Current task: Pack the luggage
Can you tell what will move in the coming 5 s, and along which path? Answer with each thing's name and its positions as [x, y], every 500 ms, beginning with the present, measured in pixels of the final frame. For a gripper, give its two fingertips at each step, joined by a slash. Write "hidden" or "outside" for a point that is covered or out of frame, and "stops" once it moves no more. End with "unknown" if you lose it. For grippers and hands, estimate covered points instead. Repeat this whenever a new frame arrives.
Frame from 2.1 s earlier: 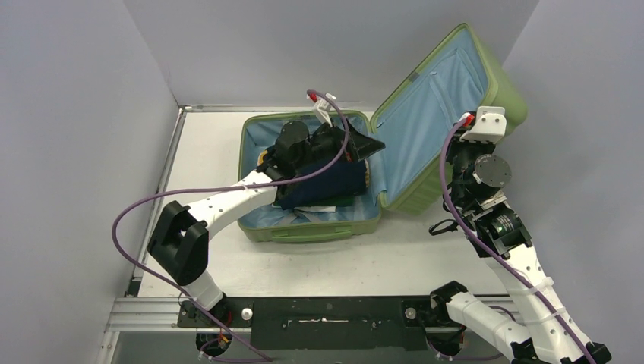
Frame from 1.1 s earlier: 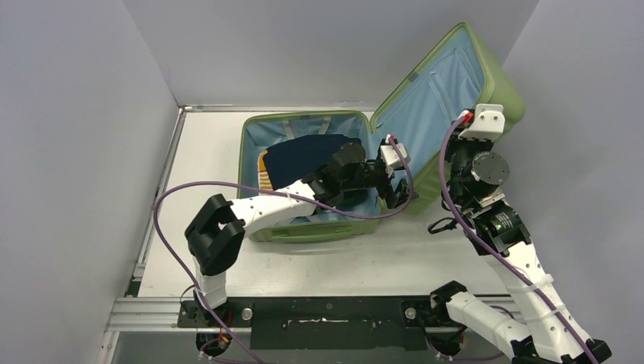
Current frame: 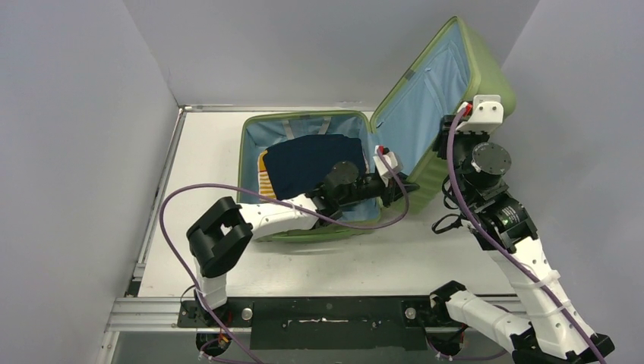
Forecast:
green hard-shell suitcase: [377, 145] [371, 145] [365, 147] [363, 150] [362, 153] [357, 151] [350, 147] [334, 141] stops
robot's left gripper: [419, 182]/[419, 182] [412, 183]/[412, 184] [410, 186]/[410, 187] [405, 188]/[406, 189] [399, 191]/[400, 192] [394, 173]/[406, 186] [355, 137]/[382, 153] [281, 103]/[304, 97] [345, 54]/[353, 42] [383, 59]/[385, 41] [395, 47]/[393, 40]
robot's right gripper: [442, 118]/[454, 119] [431, 101]/[471, 105] [458, 70]/[500, 87] [477, 95]/[513, 111] [494, 120]/[499, 121] [482, 107]/[489, 108] [471, 97]/[479, 98] [410, 72]/[419, 71] [387, 71]/[395, 69] [381, 73]/[389, 70] [381, 74]/[388, 72]

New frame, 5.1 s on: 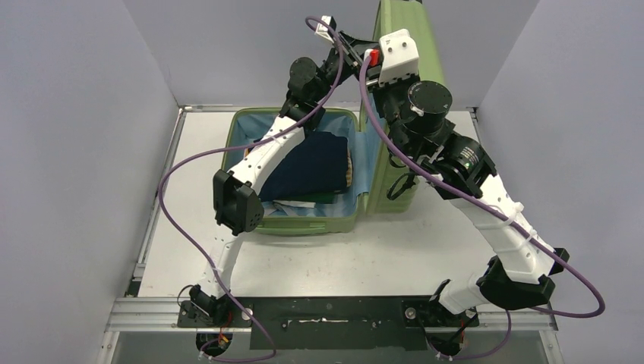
green hard-shell suitcase: [335, 137] [333, 138] [322, 138] [312, 140] [305, 146] [297, 152] [290, 157] [284, 159] stops
robot's left gripper: [395, 45]/[394, 41] [389, 50]/[389, 49] [339, 52]/[338, 51] [263, 87]/[263, 86] [233, 119]/[233, 118] [215, 143]/[215, 143] [199, 158]/[207, 147] [195, 179]/[208, 160] [181, 181]/[196, 156] [210, 191]/[229, 169] [216, 219]/[232, 199]
robot's right gripper: [380, 75]/[387, 73] [363, 83]/[363, 83] [326, 86]/[369, 68] [337, 93]/[376, 87] [347, 143]/[379, 146] [379, 150]/[406, 162] [377, 165]/[402, 178] [360, 191]/[379, 198] [353, 192]/[377, 198] [375, 111]/[398, 123] [357, 76]/[375, 88]

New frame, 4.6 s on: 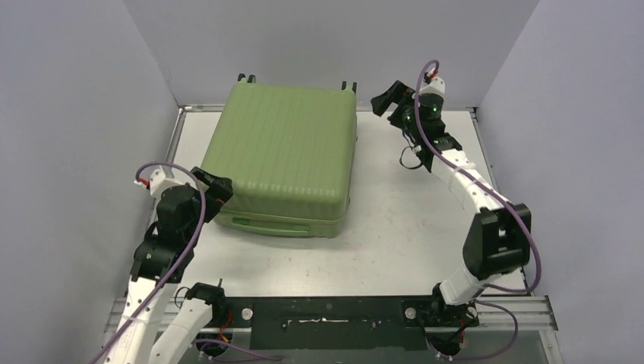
green hard-shell suitcase: [279, 160] [279, 160] [280, 160] [290, 161] [319, 166] [336, 166] [337, 158] [338, 155] stops
robot's left gripper: [209, 201]/[228, 179] [217, 221]/[234, 201] [221, 227]/[238, 208] [230, 223]/[247, 205] [245, 212]/[263, 194] [252, 188]/[270, 171] [241, 145]/[262, 129] [220, 180]/[242, 163] [241, 207]/[260, 192] stops
robot's right gripper: [373, 99]/[395, 111] [351, 68]/[368, 80] [341, 86]/[356, 97] [352, 90]/[358, 96] [409, 128]/[414, 136] [430, 167]/[434, 177] [418, 169]/[431, 187] [418, 136]/[442, 152] [417, 108]/[427, 129] [406, 72]/[412, 94] [396, 78]/[398, 91]

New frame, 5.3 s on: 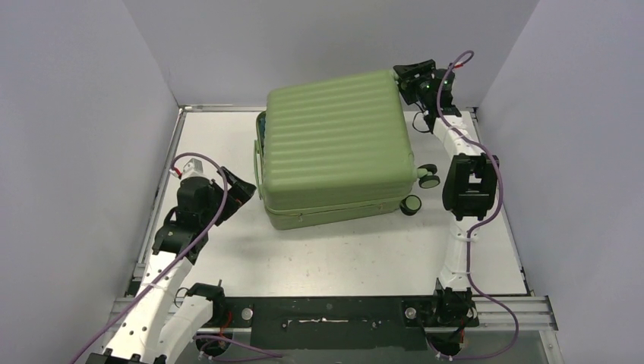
robot's left gripper: [234, 204]/[253, 186] [231, 205]/[251, 187] [235, 207]/[254, 190] [245, 173]/[261, 158] [246, 176]/[261, 162] [243, 180]/[260, 166] [244, 178]/[261, 164] [251, 169]/[268, 156] [258, 151]/[272, 137] [269, 137]/[283, 124] [258, 138]/[277, 125]
robot's right gripper: [393, 67]/[395, 81] [370, 49]/[372, 60] [375, 71]/[376, 83] [386, 61]/[387, 73] [380, 56]/[380, 67] [406, 63]/[413, 84] [423, 107]/[433, 126] [408, 138]/[424, 146] [407, 160]/[416, 162] [397, 175]/[406, 176] [399, 175]/[423, 178]

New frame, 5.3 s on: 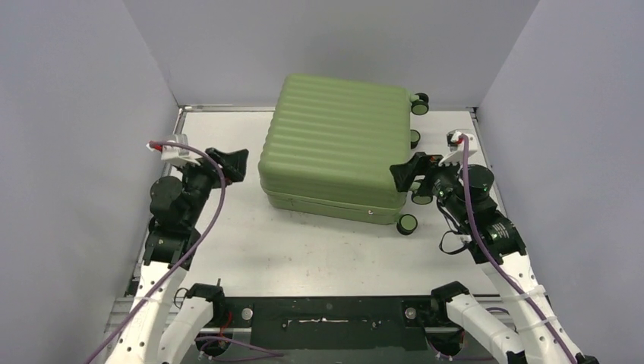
robot's left gripper: [223, 154]/[247, 149] [284, 214]/[303, 219] [284, 205]/[298, 207] [286, 203]/[297, 205] [286, 199]/[294, 200] [291, 200]/[294, 201] [290, 200]/[290, 200] [280, 200]/[280, 200] [274, 198]/[274, 198] [267, 195]/[267, 195] [267, 195]/[267, 195]
robot's right gripper: [391, 166]/[417, 165] [359, 182]/[381, 174] [367, 184]/[390, 175] [367, 186]/[390, 178] [367, 187]/[390, 178] [366, 188]/[389, 180] [367, 188]/[390, 180] [374, 186]/[399, 180] [395, 184]/[423, 188] [396, 184]/[424, 190] [401, 187]/[426, 194]

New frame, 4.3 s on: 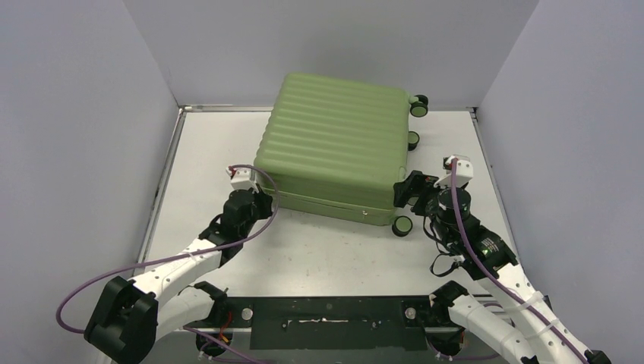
robot's left gripper: [270, 196]/[270, 196] [267, 195]/[267, 195] [267, 195]/[267, 195] [268, 194]/[268, 194] [268, 194]/[268, 194] [268, 195]/[268, 195] [264, 194]/[264, 194] [259, 192]/[259, 192] [256, 190]/[256, 190] stops
robot's right gripper: [395, 184]/[423, 189] [397, 186]/[425, 193] [406, 183]/[428, 192] [404, 192]/[430, 199] [398, 197]/[423, 202] [401, 196]/[417, 199] [401, 196]/[417, 199] [400, 196]/[415, 198] stops

